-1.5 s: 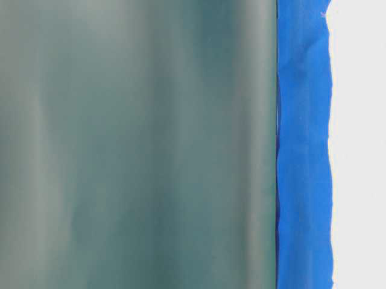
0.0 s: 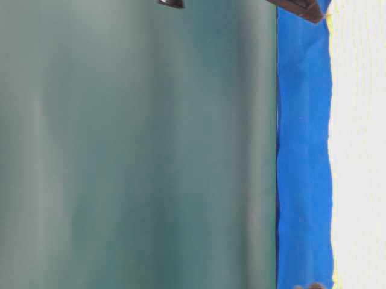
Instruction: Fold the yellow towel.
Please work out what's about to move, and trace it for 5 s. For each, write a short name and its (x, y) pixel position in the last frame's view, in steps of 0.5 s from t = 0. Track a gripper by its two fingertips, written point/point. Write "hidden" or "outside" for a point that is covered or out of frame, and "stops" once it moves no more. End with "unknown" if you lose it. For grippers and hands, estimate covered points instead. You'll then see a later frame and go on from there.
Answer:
yellow checked towel: (358, 143) (358, 144) (357, 144) (351, 146) (346, 146) (363, 147) (373, 142) (378, 136) (384, 129) stops
left gripper: (321, 285)/(300, 287) (329, 286)/(317, 286) (337, 286)/(334, 285) (304, 285)/(301, 283) outside outside outside outside outside outside outside
right gripper: (320, 20)/(316, 21) (326, 17)/(322, 19) (332, 15)/(329, 17) (312, 17)/(308, 20) (302, 14)/(297, 18) outside outside outside outside outside outside

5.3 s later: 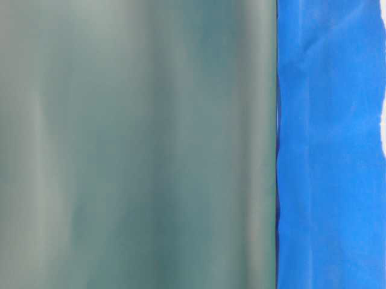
yellow checked towel: (384, 129) (382, 135) (361, 137) (340, 139) (319, 141) (299, 172) (309, 91) (308, 42) (319, 28) (332, 54) (338, 93)
left gripper: outside outside outside outside outside (274, 274)/(267, 269) (279, 100)/(270, 94) outside outside outside outside
right gripper: outside outside outside outside (245, 2)/(241, 5) (222, 58)/(218, 62) (216, 91)/(213, 95) (212, 82)/(209, 86) (232, 59)/(229, 63) (249, 89)/(246, 94) (253, 129)/(250, 133)

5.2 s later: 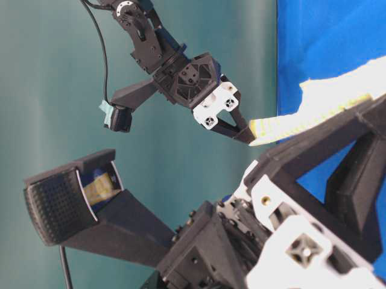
yellow checked towel: (341, 105) (346, 127) (349, 135) (349, 135) (349, 135) (348, 136) (346, 136) (342, 138) (334, 137) (326, 136) (346, 135)
left gripper: outside (338, 178)/(315, 161) (267, 189)/(253, 175) (225, 189)/(217, 184) (250, 176)/(243, 173) (297, 168)/(291, 165) (309, 165)/(307, 163) (308, 174)/(306, 171) (293, 174)/(290, 171) (284, 181)/(280, 177) (345, 199)/(338, 192)
right gripper: (254, 138)/(251, 143) (242, 143)/(238, 146) (229, 113)/(223, 116) (225, 75)/(218, 79) (250, 84)/(243, 88) (306, 100)/(301, 104) (313, 103)/(310, 108) (304, 104)/(300, 108) (287, 102)/(284, 106) (277, 94)/(271, 98) (327, 75)/(322, 82)

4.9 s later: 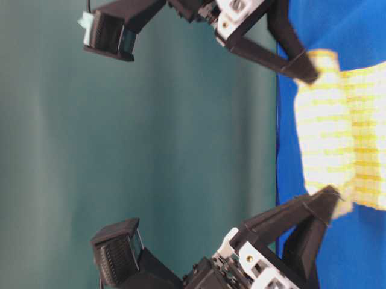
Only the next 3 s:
yellow checked towel: (342, 134) (364, 141) (370, 136) stops
left gripper: (338, 194)/(331, 188) (380, 224)/(376, 210) outside (385, 256)/(375, 218) outside outside outside
right gripper: (317, 76)/(311, 82) (378, 72)/(376, 80) outside (385, 27)/(381, 65) outside outside outside

